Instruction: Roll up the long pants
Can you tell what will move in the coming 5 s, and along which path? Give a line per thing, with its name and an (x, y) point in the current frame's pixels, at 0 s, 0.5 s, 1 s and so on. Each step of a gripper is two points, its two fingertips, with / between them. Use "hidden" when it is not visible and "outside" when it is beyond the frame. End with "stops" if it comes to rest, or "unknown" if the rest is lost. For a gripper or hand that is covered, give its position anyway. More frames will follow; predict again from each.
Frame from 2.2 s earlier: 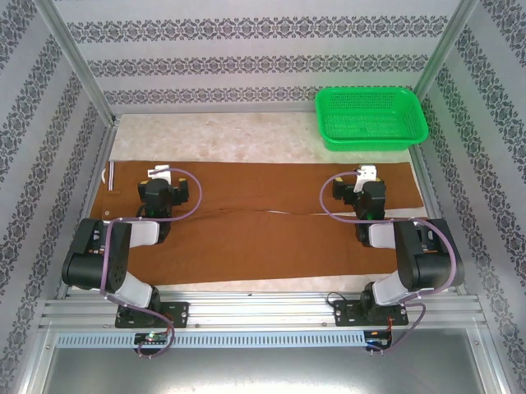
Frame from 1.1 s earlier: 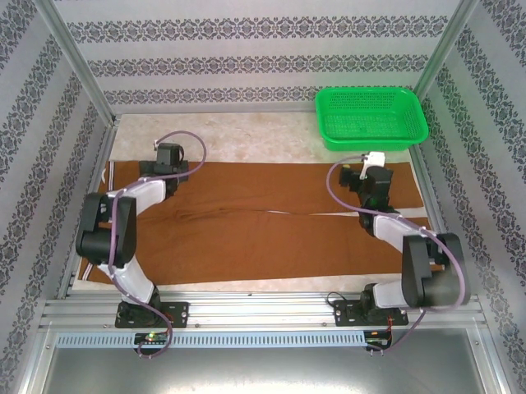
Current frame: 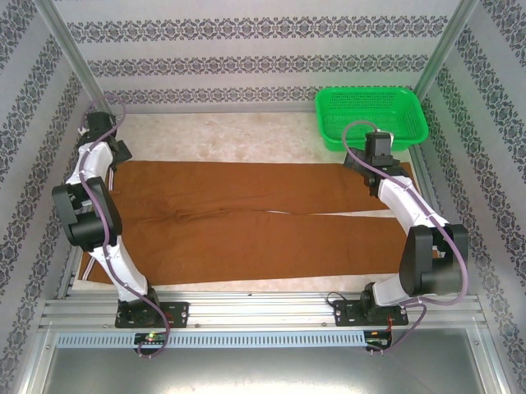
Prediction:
brown long pants: (251, 221) (251, 221) (251, 222) (251, 222) (251, 222) (250, 222) (250, 223) (249, 223) (250, 215) (251, 204) (252, 195)
robot's left gripper: (92, 169)/(118, 156) (100, 164)/(121, 150) (115, 166)/(118, 165) (108, 165)/(109, 164) (106, 161)/(107, 160) (110, 163)/(111, 163) (116, 165)/(117, 165) (117, 165)/(118, 165) (110, 141)/(111, 140) (105, 137)/(105, 136) (90, 113)/(90, 112)
robot's right gripper: (355, 156)/(384, 165) (356, 161)/(385, 170) (356, 164)/(384, 173) (382, 155)/(408, 170) (403, 161)/(425, 179) (405, 165)/(424, 182) (402, 162)/(413, 177) (400, 179)/(400, 179) (424, 175)/(425, 175) (434, 162)/(434, 163) (449, 128)/(449, 129)

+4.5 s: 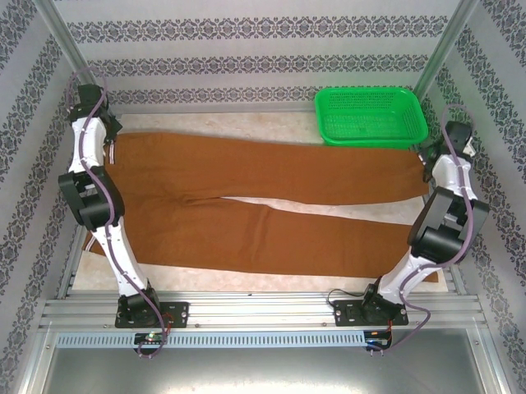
brown long pants: (251, 204) (252, 195) (253, 193) (251, 209) (250, 220) (249, 224) (248, 228) (247, 226) (246, 221) (245, 217) (245, 204)
robot's left gripper: (105, 137)/(105, 137) (90, 113)/(91, 112) (93, 146)/(94, 145) (85, 174)/(86, 173) (81, 192)/(81, 191) (67, 214)/(70, 202) (86, 182)/(93, 167) (174, 198)/(175, 198) (199, 217)/(199, 217) (201, 206)/(202, 206) (200, 191)/(205, 189)
robot's right gripper: (434, 163)/(434, 163) (449, 128)/(449, 129) (435, 169)/(435, 169) (431, 187)/(431, 188) (434, 233)/(434, 234) (432, 241)/(435, 251) (407, 190)/(427, 216) (353, 204)/(354, 205) (319, 244)/(319, 244) (326, 213)/(327, 213) (331, 196)/(331, 196)

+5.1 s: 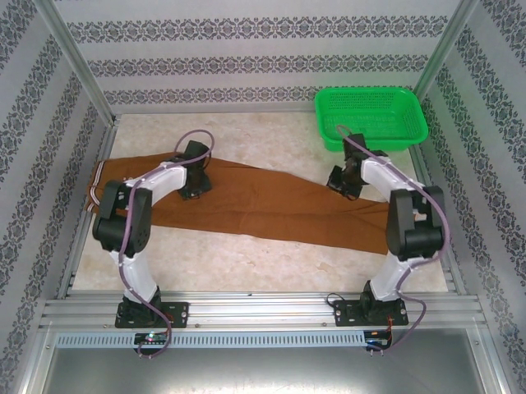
brown long pants: (245, 202) (245, 202) (245, 202) (245, 202) (245, 202) (245, 201) (244, 189) (245, 198) (244, 204) (241, 215) (239, 220)
robot's left gripper: (191, 192)/(203, 188) (137, 184)/(150, 174) (133, 192)/(145, 181) (115, 197)/(127, 184) (96, 213)/(105, 195) (101, 189)/(101, 188) (88, 148)/(88, 147) (94, 158)/(94, 157) (93, 202)/(93, 201) (85, 206)/(86, 205) (80, 217)/(81, 212)
robot's right gripper: (335, 190)/(337, 191) (395, 173)/(409, 192) (398, 185)/(409, 201) (406, 189)/(407, 190) (401, 186)/(401, 186) (404, 181)/(405, 181) (426, 140)/(426, 141) (422, 177)/(423, 178) (409, 215)/(410, 215) (419, 224)/(420, 225) (412, 229)/(412, 229)

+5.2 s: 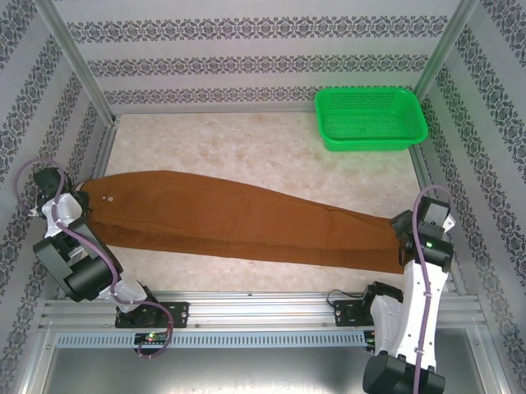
brown long pants: (238, 222) (238, 222) (238, 222) (238, 222) (237, 212) (237, 206) (237, 205) (237, 205) (237, 197) (237, 187) (237, 187)
robot's left gripper: (78, 218)/(80, 205) (91, 178)/(97, 162) (85, 178)/(97, 162) (146, 208)/(146, 208) (151, 202)/(152, 202) (157, 190)/(157, 190) (163, 179)/(164, 179) (171, 207)/(171, 207) (172, 205)/(172, 205) (168, 196)/(175, 191) (168, 185)/(182, 180)
robot's right gripper: (403, 222)/(414, 237) (352, 196)/(377, 213) (322, 208)/(349, 218) (331, 223)/(332, 223) (331, 203)/(331, 204) (340, 180)/(341, 181) (326, 184)/(326, 184) (318, 214)/(318, 214) (327, 200)/(328, 201) (333, 180)/(347, 185) (296, 195)/(320, 202)

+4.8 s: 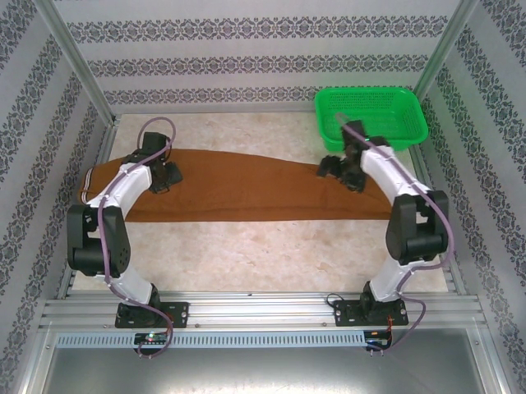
brown long pants: (237, 187) (237, 187) (237, 187) (237, 187) (240, 197) (243, 205) (244, 208) stops
robot's left gripper: (162, 184)/(175, 178) (170, 188)/(184, 183) (171, 189)/(184, 185) (173, 191)/(184, 187) (169, 187)/(180, 184) (159, 191)/(170, 187) (146, 216)/(152, 212) (126, 228)/(127, 226) stops
robot's right gripper: (323, 177)/(349, 188) (290, 202)/(313, 210) (298, 199)/(318, 208) (310, 203)/(310, 204) (312, 199)/(313, 199) (324, 227)/(333, 231) (361, 200)/(380, 218) (388, 184)/(406, 202) (379, 193)/(394, 204) (390, 202)/(391, 202) (413, 194)/(414, 194)

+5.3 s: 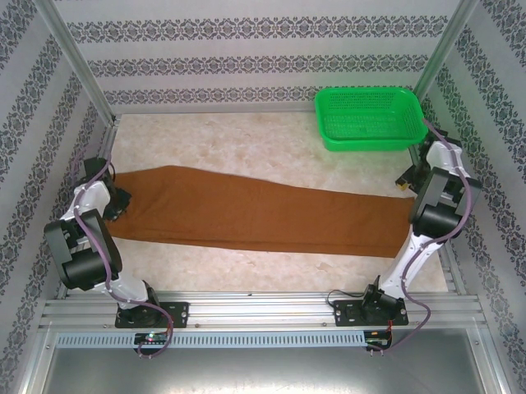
brown long pants: (247, 213) (247, 213) (247, 213) (247, 210) (247, 200) (247, 191) (247, 191) (247, 192) (248, 195) (248, 197) (249, 199)
robot's left gripper: (117, 214)/(122, 208) (158, 209)/(161, 208) (163, 215)/(166, 213) (145, 212)/(149, 208) (155, 205)/(158, 201) (153, 190)/(157, 186) (156, 195)/(160, 191) (156, 194)/(160, 191) (155, 195)/(158, 192) (144, 200)/(146, 198) (125, 188)/(133, 180)
robot's right gripper: (404, 190)/(421, 203) (345, 208)/(346, 209) (328, 219)/(329, 220) (327, 226)/(329, 227) (330, 196)/(332, 198) (409, 175)/(424, 192) (417, 195)/(429, 211) (409, 197)/(417, 207) (421, 192)/(422, 192) (435, 207)/(435, 208) (412, 195)/(430, 216)

